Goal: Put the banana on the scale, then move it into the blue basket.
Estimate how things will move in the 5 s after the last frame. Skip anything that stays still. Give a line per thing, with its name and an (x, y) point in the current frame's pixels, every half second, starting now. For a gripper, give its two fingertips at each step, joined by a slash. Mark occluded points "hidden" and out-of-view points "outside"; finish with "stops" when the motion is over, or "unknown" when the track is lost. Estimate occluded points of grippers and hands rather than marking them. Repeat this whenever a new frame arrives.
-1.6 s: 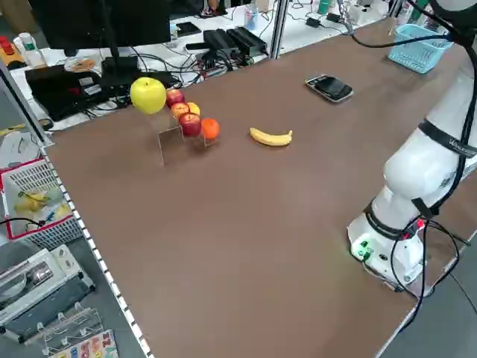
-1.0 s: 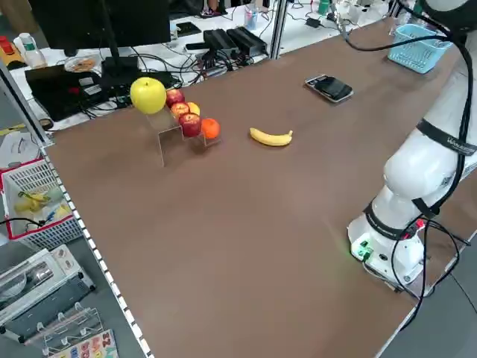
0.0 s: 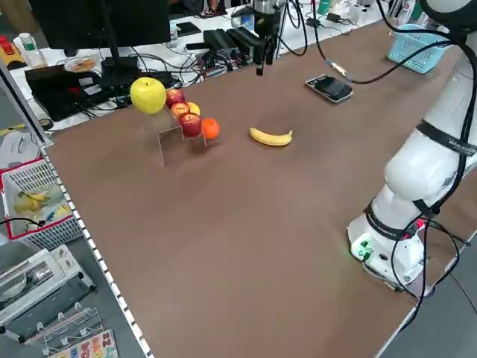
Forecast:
yellow banana: (271, 138) (271, 138) (271, 138) (271, 138) (271, 137) (271, 120) (285, 99) (308, 76) (327, 74) (336, 79) (336, 82)
black robot gripper: (259, 75)/(269, 64) (265, 102)/(272, 91) (270, 129)/(274, 118) (273, 142)/(276, 131) (274, 146)/(277, 136) (274, 128)/(277, 118) (288, 107)/(291, 97) (311, 83)/(316, 75) (329, 80)/(334, 73) (338, 85)/(343, 77) (338, 89)/(344, 80)

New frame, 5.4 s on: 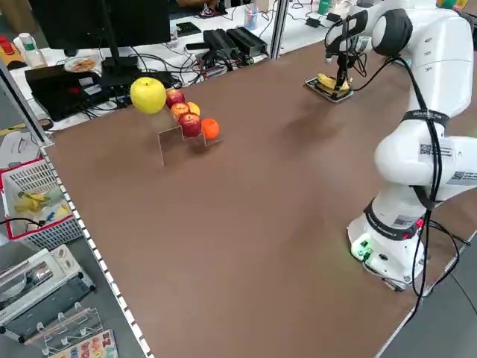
black robot gripper: (335, 91)/(344, 81) (333, 76)/(341, 67) (330, 62)/(337, 54) (315, 49)/(323, 42) (281, 40)/(295, 32) (262, 36)/(279, 27) (298, 49)/(310, 42) (333, 63)/(341, 56) (338, 72)/(345, 66) (335, 81)/(341, 74) (332, 87)/(339, 79)

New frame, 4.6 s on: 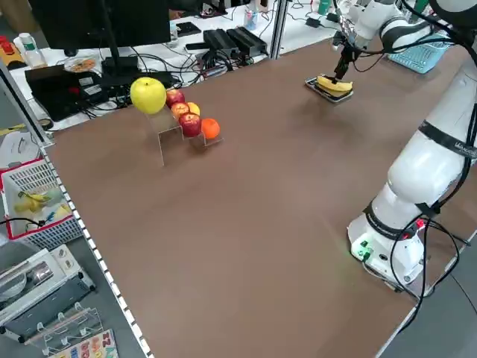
yellow banana: (335, 84) (334, 85) (334, 85) (347, 56) (360, 27) (390, 15) (418, 11) (422, 23) (423, 39) (422, 52) (422, 52)
black robot gripper: (334, 83)/(341, 76) (332, 88)/(338, 80) (330, 93)/(336, 84) (343, 63)/(348, 55) (355, 34)/(361, 26) (386, 21)/(391, 13) (414, 16)/(419, 9) (417, 28)/(422, 21) (418, 34)/(424, 27) (415, 26)/(424, 19) (414, 16)/(422, 9)

